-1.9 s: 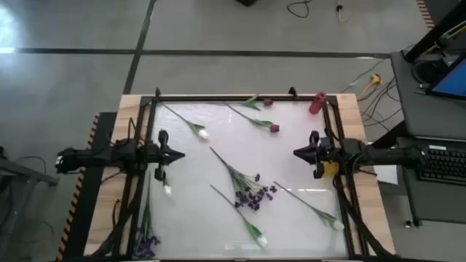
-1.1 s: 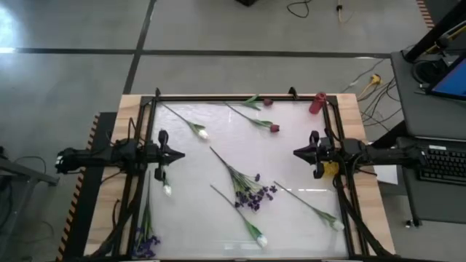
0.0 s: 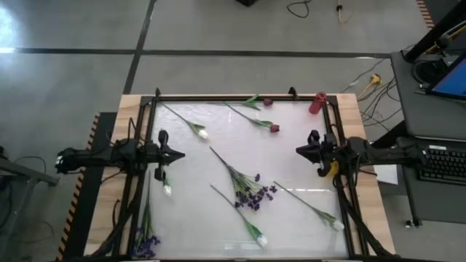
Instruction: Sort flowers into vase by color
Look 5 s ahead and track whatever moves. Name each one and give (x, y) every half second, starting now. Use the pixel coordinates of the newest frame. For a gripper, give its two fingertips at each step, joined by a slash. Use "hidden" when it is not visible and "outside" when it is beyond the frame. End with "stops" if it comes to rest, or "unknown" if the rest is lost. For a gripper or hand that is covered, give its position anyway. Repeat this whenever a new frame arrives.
purple flower bunch: (246, 186) (246, 186) (246, 186) (246, 186) (246, 185) (247, 185) (247, 184) (248, 181) (249, 179) (248, 177) (256, 162)
robot's right gripper: (295, 153)/(294, 153) (283, 179)/(282, 178) (266, 183)/(266, 182) (252, 191)/(252, 185) (234, 185)/(236, 175) (232, 180)/(236, 171) (233, 174)/(234, 171) (234, 174)/(234, 172) (234, 175)/(235, 172) (235, 176)/(235, 176) (248, 171)/(248, 171)

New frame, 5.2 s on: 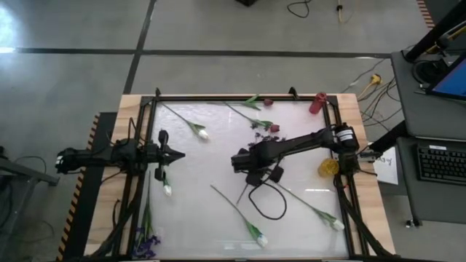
purple flower bunch: (260, 155) (263, 155) (263, 154) (263, 154) (263, 154) (262, 154) (266, 144) (272, 128) (278, 111) (294, 109) (309, 107)
robot's right gripper: (257, 169)/(257, 169) (260, 165)/(260, 164) (255, 169)/(253, 161) (255, 171)/(262, 167) (252, 170)/(260, 169) (255, 168)/(262, 168) (256, 165)/(256, 165) (244, 142)/(244, 142) (278, 130)/(278, 130) (300, 124)/(300, 124) (310, 126)/(310, 126)

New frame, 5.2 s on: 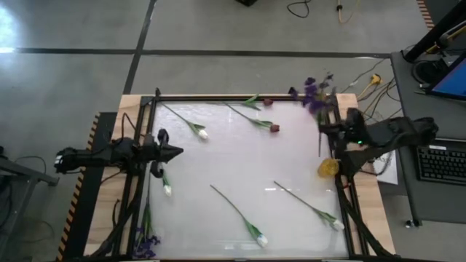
purple flower bunch: (315, 106) (329, 113) (329, 117) (323, 119) (315, 119) (309, 120) (300, 124) (295, 137) (293, 145) (296, 142) (296, 140)
yellow glass vase: (328, 168) (328, 168) (328, 168) (327, 168) (325, 168) (322, 168) (305, 171) (301, 172) stops
robot's left gripper: (183, 151)/(183, 151) (180, 152)/(180, 152) (206, 151)/(206, 151) (247, 152)/(247, 152) (256, 152)/(256, 152) (253, 153)/(253, 153) (247, 153)/(247, 153) (245, 153)/(245, 153) (246, 154)/(246, 154) (243, 155)/(243, 155) (232, 155)/(232, 155)
robot's right gripper: (318, 129)/(318, 129) (326, 139)/(326, 139) (326, 140)/(326, 140) (324, 142)/(324, 142) (321, 140)/(321, 140) (312, 144)/(312, 144) (300, 148)/(300, 148) (295, 158)/(295, 158) (296, 166)/(296, 164) (299, 168)/(299, 159) (310, 167)/(312, 156)

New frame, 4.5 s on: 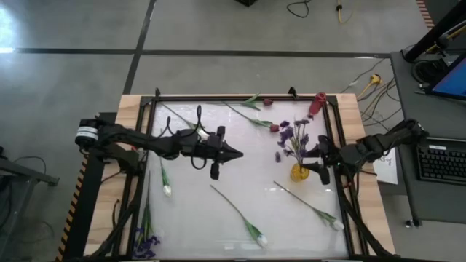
purple flower bunch: (146, 228) (146, 228) (146, 228) (146, 228) (146, 228) (146, 228) (146, 228) (146, 228) (148, 227) (172, 223) (213, 207)
robot's left gripper: (243, 155)/(243, 155) (232, 155)/(232, 155) (222, 161)/(222, 161) (209, 199)/(209, 199) (191, 229)/(191, 229) (163, 229)/(163, 230) (153, 219)/(142, 226) (154, 214)/(143, 218) (150, 216)/(146, 217) (163, 213)/(163, 213) (205, 203)/(205, 203)
robot's right gripper: (299, 168)/(299, 159) (310, 167)/(312, 156) (317, 163)/(319, 154) (314, 187)/(316, 178) (313, 211)/(316, 201) (308, 227)/(311, 217) (303, 242)/(306, 231) (301, 248)/(303, 237) (299, 246)/(302, 235) (302, 247)/(305, 236) (303, 247)/(306, 237)

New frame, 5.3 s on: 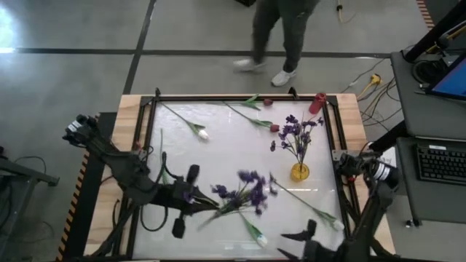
purple flower bunch: (239, 196) (249, 201) (260, 206) (259, 205) (254, 203) (256, 202) (256, 204) (254, 202) (249, 197) (240, 190) (247, 184)
robot's left gripper: (221, 207)/(221, 207) (249, 232)/(249, 232) (250, 227)/(250, 227) (244, 200)/(244, 200) (244, 208)/(244, 208) (219, 206)/(219, 207) (234, 222)/(233, 224) (241, 225)/(240, 226) (235, 220)/(235, 222) (231, 197)/(231, 199) (232, 196)/(232, 197)
robot's right gripper: (276, 246)/(280, 234) (247, 248)/(252, 228) (249, 250)/(253, 235) (243, 227)/(250, 222) (242, 220)/(251, 217) (242, 220)/(252, 219) (238, 219)/(250, 220) (246, 211)/(254, 211) (246, 205)/(248, 205) (240, 201)/(240, 201) (238, 195)/(239, 195)

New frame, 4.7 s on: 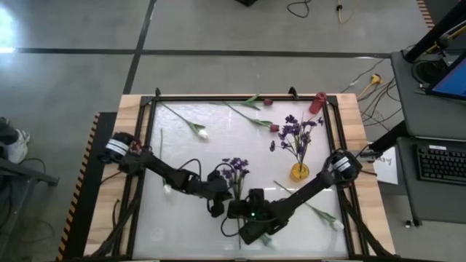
purple flower bunch: (236, 188) (255, 182) (274, 175) (289, 169) (290, 163) (283, 178) (285, 179) (295, 160) (305, 141) stops
robot's left gripper: (232, 196)/(232, 197) (231, 196)/(232, 197) (233, 196)/(234, 198) (233, 196)/(234, 198) (237, 197)/(237, 198) (245, 201)/(245, 203) (248, 200)/(248, 202) (249, 197)/(249, 198) (251, 190)/(251, 191) (252, 186)/(252, 187) (252, 182)/(253, 183)
robot's right gripper: (236, 201)/(236, 201) (248, 193)/(249, 193) (274, 191)/(275, 190) (294, 178)/(294, 177) (299, 170)/(300, 170) (294, 188)/(294, 188) (292, 176)/(292, 176) (302, 154)/(302, 154) (302, 153)/(302, 153) (298, 153)/(298, 153) (294, 159)/(295, 155)

